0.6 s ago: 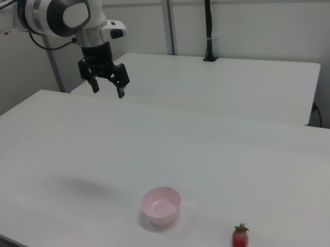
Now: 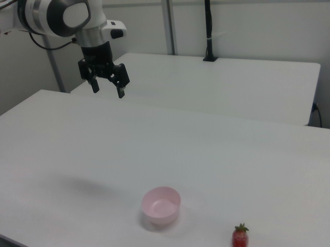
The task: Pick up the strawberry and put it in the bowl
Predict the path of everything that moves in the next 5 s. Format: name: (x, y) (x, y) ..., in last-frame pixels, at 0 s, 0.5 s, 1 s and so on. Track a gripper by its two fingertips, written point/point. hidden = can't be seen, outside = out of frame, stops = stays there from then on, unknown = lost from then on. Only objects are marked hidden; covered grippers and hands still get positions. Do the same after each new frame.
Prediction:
red strawberry: (240, 237) (240, 237) (240, 237) (240, 237) (240, 237) (239, 235) (236, 231) (221, 218) (183, 189) (165, 194) (162, 204)
gripper: (121, 97)/(98, 92) (123, 97)/(100, 93) (163, 119)/(134, 120) (213, 179)/(184, 175) (247, 230)/(219, 222) outside/(226, 243) (247, 235)/(235, 230) (235, 223)/(223, 218) (190, 187)/(180, 183) (169, 193)/(160, 189) (172, 209)/(154, 202)

